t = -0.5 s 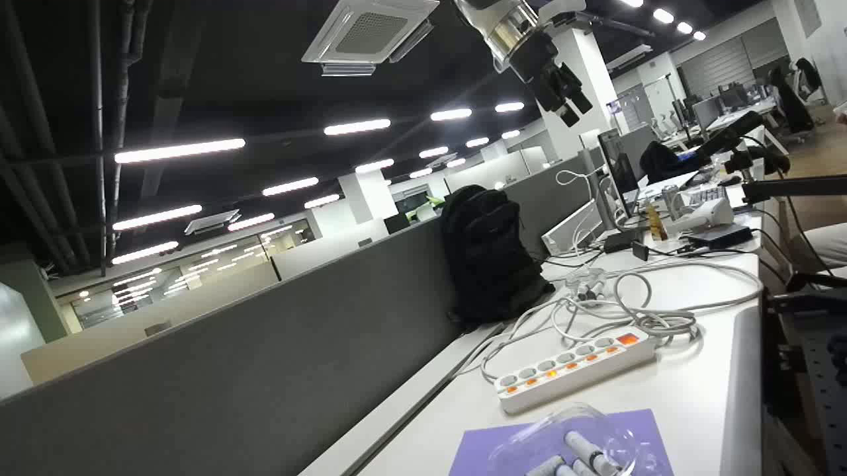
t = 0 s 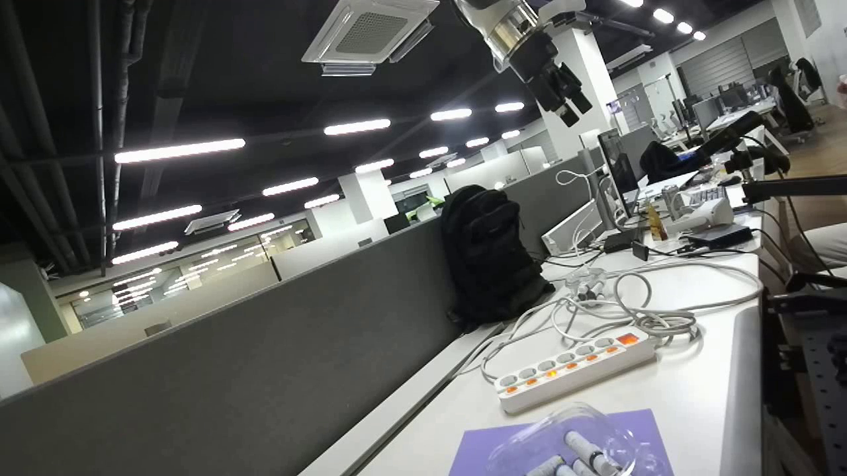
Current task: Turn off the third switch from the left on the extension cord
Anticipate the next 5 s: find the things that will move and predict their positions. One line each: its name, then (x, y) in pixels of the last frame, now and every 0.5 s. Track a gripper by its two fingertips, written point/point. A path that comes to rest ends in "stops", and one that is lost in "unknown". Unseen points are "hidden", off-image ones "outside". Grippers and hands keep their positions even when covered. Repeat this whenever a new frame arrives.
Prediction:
gripper: (585, 112)/(574, 123) (579, 114)/(567, 127) (544, 167)/(531, 182) (533, 250)/(528, 255) (539, 298)/(538, 298) (539, 301)/(539, 302) (538, 325)/(538, 325) (554, 348)/(554, 349) (561, 362)/(560, 362) (555, 368)/(554, 368) (547, 371)/(547, 371)

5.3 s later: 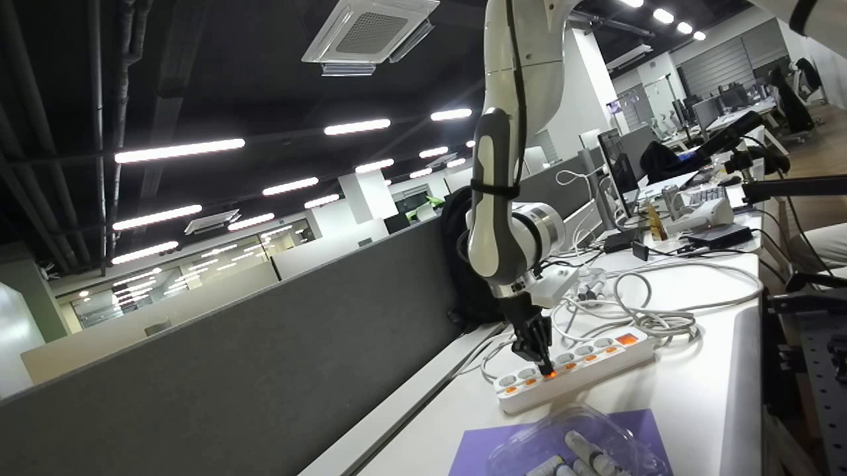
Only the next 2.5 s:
white power strip with orange switches: (574, 370) (575, 370) (580, 369) (585, 368) (590, 366) (596, 365)
gripper: (547, 371)/(547, 371) (547, 371)/(547, 372) (553, 372)/(553, 372) (571, 366)/(571, 366) (572, 366)/(572, 366) (581, 371)/(581, 371)

